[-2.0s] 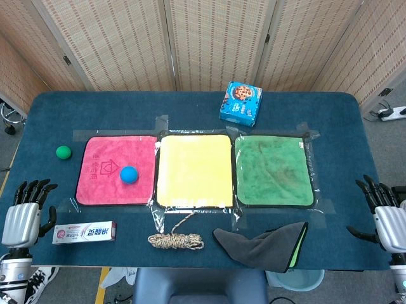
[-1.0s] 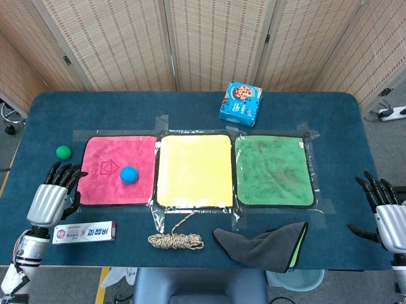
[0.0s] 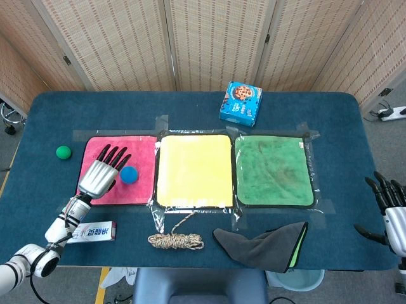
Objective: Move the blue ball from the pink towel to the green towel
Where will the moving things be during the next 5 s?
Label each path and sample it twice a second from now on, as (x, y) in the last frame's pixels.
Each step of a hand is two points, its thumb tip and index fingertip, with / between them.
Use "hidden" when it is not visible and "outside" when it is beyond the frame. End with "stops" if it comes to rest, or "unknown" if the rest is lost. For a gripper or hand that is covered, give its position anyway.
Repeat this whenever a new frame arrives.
blue ball: (129, 175) (129, 175) (129, 174) (134, 172) (149, 169) (150, 170) (150, 170) (173, 168) (183, 167) (184, 167) (193, 168)
left robot hand: (114, 181)/(130, 155) (119, 180)/(136, 157) (121, 178)/(137, 156) (127, 174)/(142, 152) (141, 170)/(158, 148) (141, 169)/(156, 144) (143, 170)/(158, 148) (165, 168)/(181, 148) (169, 167)/(185, 143) (170, 166)/(184, 143) (185, 165)/(201, 143)
right robot hand: (355, 225)/(365, 178) (356, 227)/(368, 179) (357, 227)/(368, 180) (358, 228)/(370, 180) (359, 229)/(372, 181) (361, 228)/(374, 181) (362, 231)/(376, 182) (363, 231)/(378, 183) (364, 230)/(379, 182) (366, 231)/(381, 183) (367, 231)/(383, 184)

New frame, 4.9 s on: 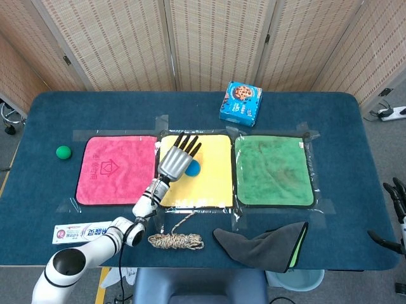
blue ball: (192, 168) (195, 167) (195, 167) (195, 167) (195, 167) (195, 167) hidden hidden hidden hidden (218, 168)
left robot hand: (185, 166)/(200, 144) (182, 163)/(198, 139) (152, 163)/(166, 135) (128, 172)/(139, 140) (114, 171)/(121, 138) (105, 171)/(110, 137) (102, 172)/(105, 138) stops
right robot hand: (368, 231)/(383, 184) (360, 229)/(371, 181) (329, 219)/(322, 173) (271, 204)/(240, 170) (223, 184)/(202, 169) (208, 180)/(188, 173) (202, 176)/(181, 172) (201, 175)/(182, 172) (213, 174)/(196, 170) (222, 173)/(205, 167) (223, 176)/(205, 170)

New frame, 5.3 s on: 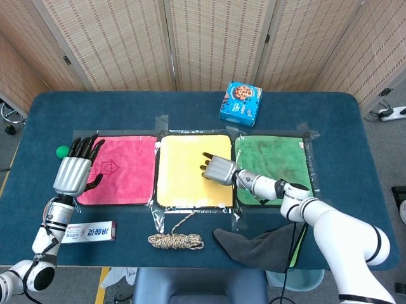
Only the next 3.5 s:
right robot hand: (221, 179)/(202, 175) (229, 178)/(211, 173) (240, 179)/(223, 173) (253, 180)/(237, 172) (266, 180)/(250, 170) (264, 192)/(247, 185) (272, 187)/(255, 180) (279, 180)/(265, 171)

